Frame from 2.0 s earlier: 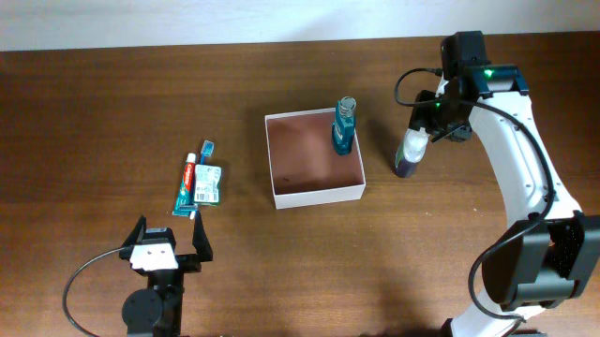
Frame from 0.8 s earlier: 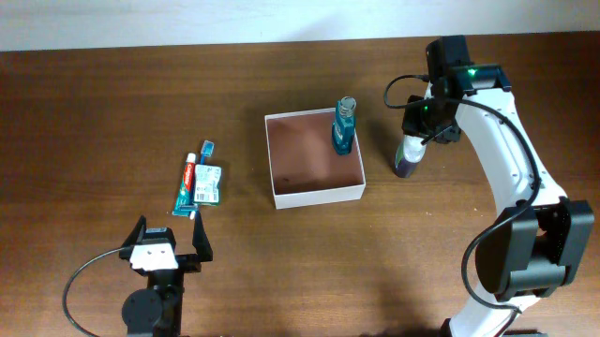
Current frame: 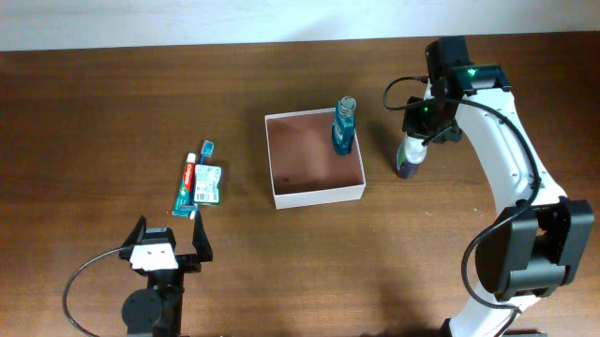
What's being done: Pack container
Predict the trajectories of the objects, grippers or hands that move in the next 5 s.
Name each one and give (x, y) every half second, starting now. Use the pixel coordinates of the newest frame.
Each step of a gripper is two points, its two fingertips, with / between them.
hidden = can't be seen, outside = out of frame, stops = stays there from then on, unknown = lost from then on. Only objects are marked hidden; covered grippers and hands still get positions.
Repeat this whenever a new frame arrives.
clear pump bottle with purple liquid: (412, 154) (415, 154) (423, 155) (394, 175) (365, 181) (353, 171) (343, 164) (339, 162) (338, 162) (335, 156) (335, 156)
robot's right gripper: (413, 133)/(421, 134) (417, 132)/(425, 133) (425, 135)/(434, 137) (385, 142)/(394, 142) (363, 136)/(371, 135) (346, 126)/(354, 124) (328, 116)/(336, 114) (326, 119)/(334, 117) (325, 123)/(333, 122) (326, 133)/(341, 130) (330, 139)/(344, 136)

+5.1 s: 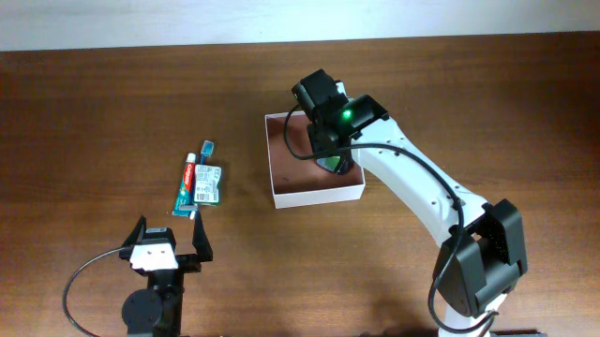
robot's right gripper: (330, 139)/(344, 135) (331, 138)/(342, 134) (332, 140)/(342, 136) (333, 143)/(342, 140) (335, 144)/(345, 142) (339, 149)/(349, 148) (348, 149)/(358, 148) (350, 149)/(360, 149) (345, 152)/(355, 152) (342, 153)/(356, 152) (334, 152)/(361, 151)

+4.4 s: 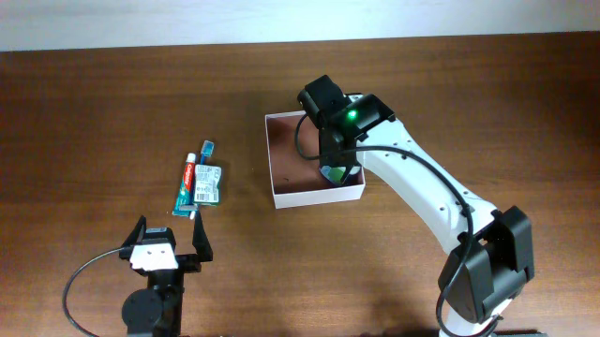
robot's right gripper: (344, 153)/(355, 152) (336, 153)/(361, 152) (330, 138)/(359, 134) (323, 138)/(324, 138) (315, 166)/(316, 166) (313, 170)/(313, 170) (314, 175)/(314, 175) (319, 174)/(319, 173) (324, 169)/(324, 169) (327, 165)/(327, 165) (331, 161)/(331, 161)

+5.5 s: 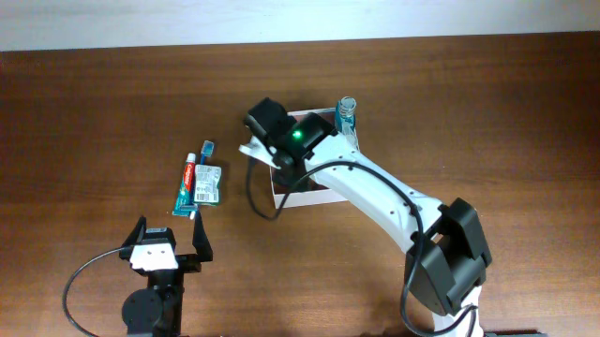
robot's left gripper: (146, 217)/(197, 212) (146, 217)/(197, 212) (146, 217)/(197, 212) (146, 217)/(197, 212) (146, 217)/(197, 212) (148, 210)/(200, 209) (153, 201)/(204, 203) (187, 179)/(229, 183) (182, 181)/(225, 182) (178, 174)/(223, 173) (185, 179)/(227, 178)
robot's right gripper: (295, 163)/(295, 163) (366, 104)/(369, 103) (418, 104)/(468, 102) stops

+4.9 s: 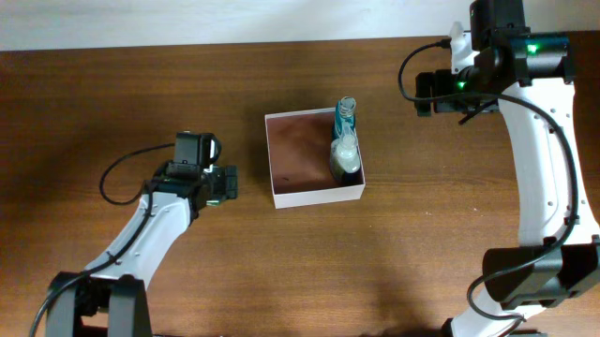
green and white packet: (207, 184) (207, 184) (207, 184) (208, 184) (209, 180) (233, 154) (274, 140) (290, 124) (301, 138) hidden (301, 160)
robot's left gripper: (184, 179)/(228, 179) (188, 184)/(229, 184) (191, 184)/(226, 184) (197, 185)/(220, 186) (191, 182)/(209, 182) (218, 149)/(236, 149) (271, 140)/(285, 140) (281, 124)/(295, 123) (293, 140)/(306, 140) (293, 149)/(306, 149) (291, 152)/(307, 151)

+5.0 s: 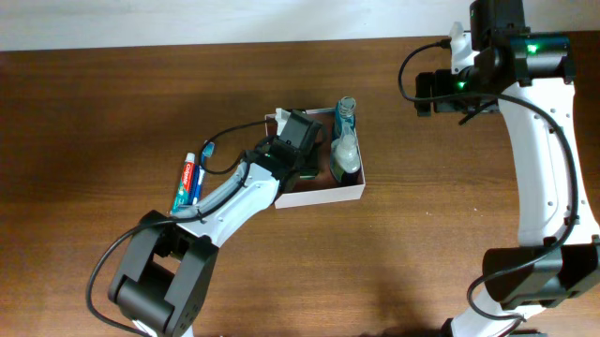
robot's left gripper: (291, 152)/(307, 151) (286, 157)/(303, 157) (266, 136)/(287, 136) (219, 160)/(219, 160) (173, 158)/(173, 158) (179, 171)/(190, 170) (170, 168)/(200, 169) (175, 169)/(192, 170) (177, 176)/(194, 177) (175, 175)/(192, 177) (169, 177)/(187, 179)

